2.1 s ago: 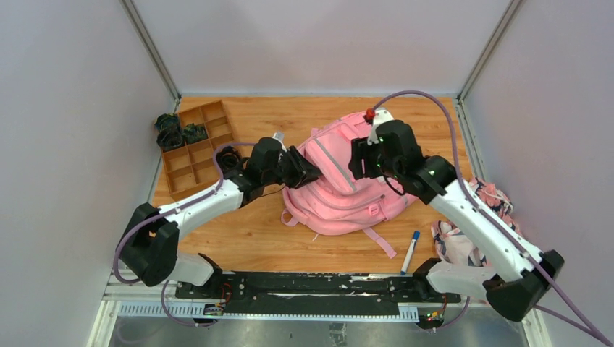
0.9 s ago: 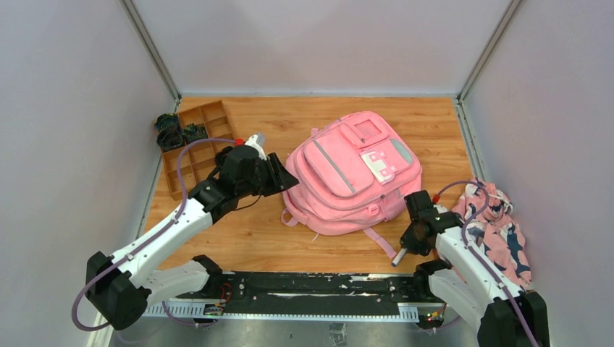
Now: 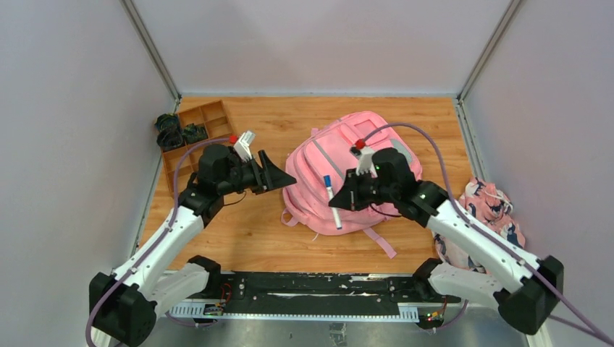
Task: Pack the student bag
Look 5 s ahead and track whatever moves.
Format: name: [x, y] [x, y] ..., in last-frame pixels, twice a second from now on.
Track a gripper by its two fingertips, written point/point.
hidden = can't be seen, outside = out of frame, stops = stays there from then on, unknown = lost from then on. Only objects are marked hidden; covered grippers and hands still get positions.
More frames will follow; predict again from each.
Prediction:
white marker with blue cap: [333, 202] [312, 195] [308, 196] [302, 195] [296, 195] [299, 189] [315, 175] [326, 167] [326, 169] hidden hidden
robot's left gripper: [287, 183]/[296, 180] [304, 191]/[311, 188] [310, 184]/[311, 184] [292, 179]/[294, 178] [290, 179]/[291, 178] [295, 177]/[296, 175] [314, 159]/[315, 157] [325, 155]/[326, 153] [320, 161]/[321, 159] [322, 163]/[323, 161] [330, 165]/[336, 159]
robot's right gripper: [332, 202]/[333, 202] [310, 196]/[310, 196] [304, 198]/[310, 195] [324, 170]/[337, 164] [319, 177]/[330, 169] [326, 169]/[326, 169] [326, 167]/[326, 167] [333, 164]/[333, 164] [336, 163]/[336, 163] stops

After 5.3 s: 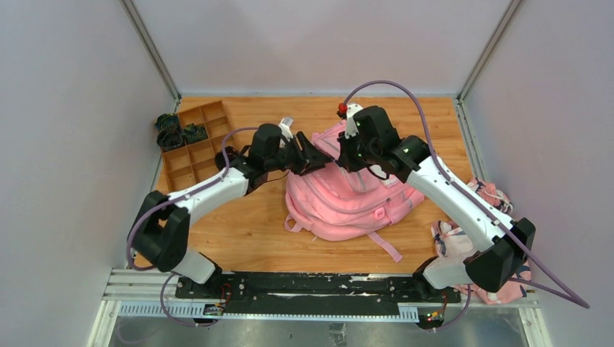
pink backpack: [353, 181] [354, 182] [354, 181] [353, 183] [338, 185] [334, 185] [333, 185] [334, 183] stops
robot's left gripper: [325, 166]/[331, 160] [281, 162]/[289, 157] [300, 137]/[309, 134] [314, 178]/[323, 177] [310, 201]/[322, 203] [291, 184]/[304, 186] [289, 184]/[302, 185] [291, 195]/[304, 196] [294, 197]/[306, 198] [296, 197]/[308, 198] [300, 197]/[311, 198]
robot's right gripper: [339, 162]/[339, 162] [336, 180]/[339, 179] [394, 186]/[402, 186] [385, 184]/[392, 186] [380, 148]/[391, 150] [351, 186]/[360, 186] [323, 216]/[335, 219] [329, 209]/[340, 216] [351, 212]/[362, 215] [338, 209]/[351, 210] [348, 207]/[348, 207]

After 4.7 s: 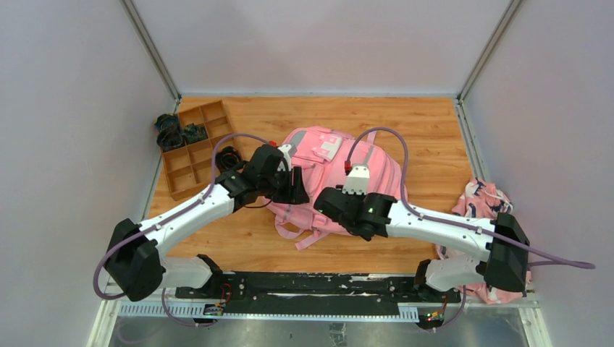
robot's left gripper: [297, 198]/[309, 199] [306, 196]/[316, 197] [325, 200]/[336, 195] [332, 197]/[337, 194] [334, 195]/[337, 192] [322, 189]/[325, 188] [304, 164]/[306, 163] [313, 198]/[324, 194] [333, 202]/[344, 197] [338, 200]/[339, 199] [319, 197]/[319, 197]
robot's right gripper: [339, 208]/[348, 209] [350, 207]/[350, 207] [346, 207]/[346, 207] [348, 209]/[348, 209] [356, 212]/[356, 212] [364, 213]/[364, 213] [363, 219]/[363, 219] [362, 215]/[362, 215] [360, 215]/[360, 215] [360, 218]/[360, 218] [365, 216]/[365, 216]

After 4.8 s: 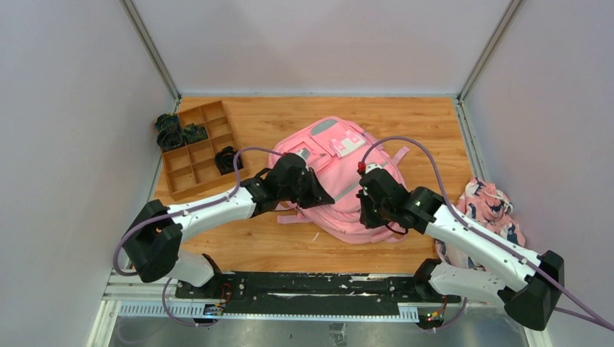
pink backpack: [339, 179] [339, 178] [339, 177] [341, 177] [344, 176] [351, 174] [352, 174] [353, 174] [353, 174] [349, 173] [342, 169]
robot's left gripper: [331, 200]/[331, 200] [295, 185]/[296, 185] [288, 164]/[303, 166] [304, 203]/[320, 197] [323, 201]/[335, 193] [299, 179]/[299, 179] [308, 186]/[316, 182] [327, 196]/[338, 188] [334, 188]/[334, 188] [306, 176]/[306, 176] [288, 169]/[299, 166]
robot's right gripper: [364, 220]/[364, 220] [373, 212]/[373, 212] [371, 213]/[371, 213] [370, 214]/[370, 214] [370, 215]/[370, 215] [377, 213]/[377, 213] [376, 215]/[376, 215] [375, 215]/[375, 215] [379, 215]/[379, 215] [374, 210]/[374, 210] [365, 211]/[369, 211]

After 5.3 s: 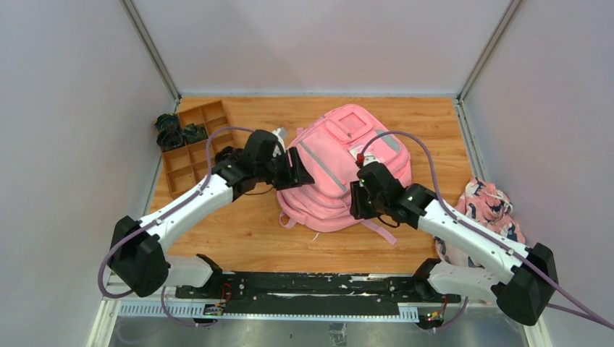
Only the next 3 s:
robot's left gripper: [301, 183]/[313, 180] [308, 190]/[320, 183] [309, 188]/[319, 182] [300, 194]/[311, 187] [309, 184]/[309, 184] [298, 181]/[298, 181] [274, 153]/[287, 154]
robot's right gripper: [351, 211]/[360, 209] [343, 205]/[351, 203] [349, 202]/[349, 202] [350, 202]/[350, 202] [351, 205]/[351, 205] [351, 203]/[351, 203] [363, 187]/[378, 180]

